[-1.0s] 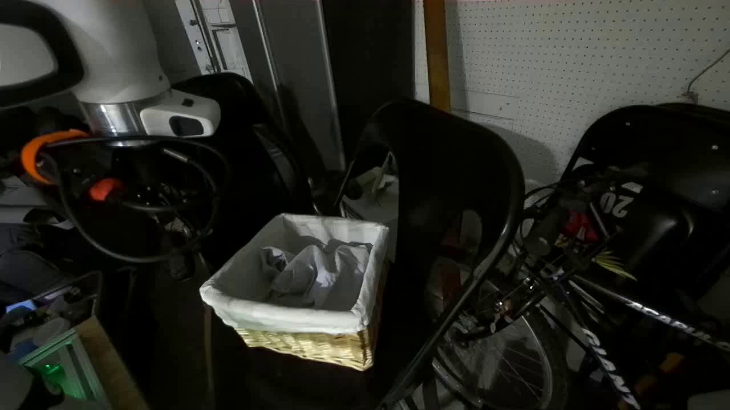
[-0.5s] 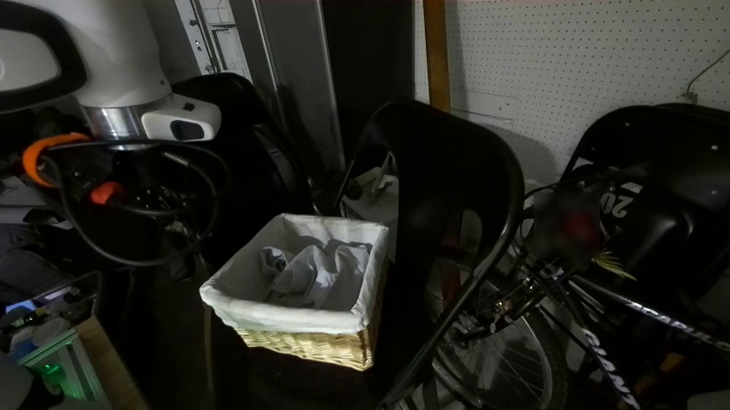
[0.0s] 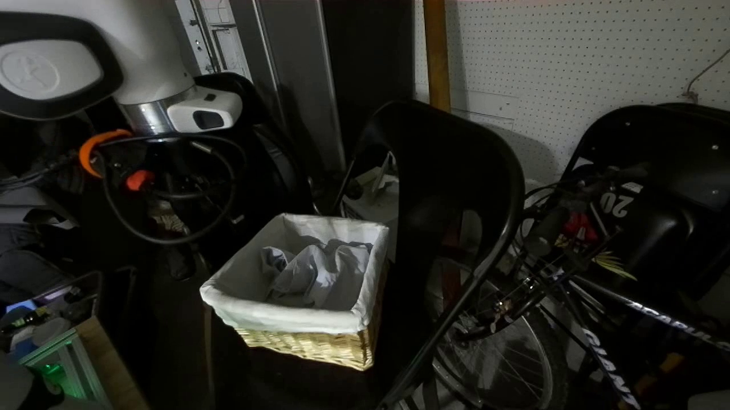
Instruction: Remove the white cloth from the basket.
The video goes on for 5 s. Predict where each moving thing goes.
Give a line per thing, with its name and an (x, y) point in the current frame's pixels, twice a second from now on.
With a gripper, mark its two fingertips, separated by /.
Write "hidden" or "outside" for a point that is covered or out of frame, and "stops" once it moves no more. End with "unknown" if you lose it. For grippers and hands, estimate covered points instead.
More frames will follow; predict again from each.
white cloth: (315, 276) (315, 276) (315, 276) (315, 276) (317, 278) (319, 268) (325, 216) (339, 162) (361, 166) (383, 209) (388, 266)
gripper: (239, 230)/(211, 212) (286, 242)/(266, 222) (322, 267)/(307, 244) (338, 285)/(328, 265) (339, 284)/(335, 275) (337, 272)/(336, 270) (331, 193)/(331, 191) (337, 99)/(336, 97) (359, 108)/(359, 105) (385, 175)/(386, 171) (389, 240)/(390, 236)

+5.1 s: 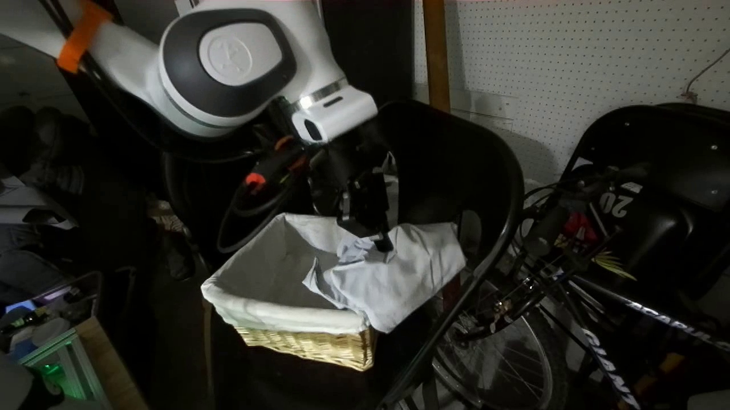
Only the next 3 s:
white cloth: (388, 273) (392, 316) (392, 326) (391, 332) (395, 330) stops
gripper: (389, 249)/(391, 245) (405, 296)/(407, 292) (402, 318)/(404, 313) (400, 320)/(410, 298) (388, 281)/(403, 245) (339, 256)/(342, 223) (293, 247)/(285, 223)

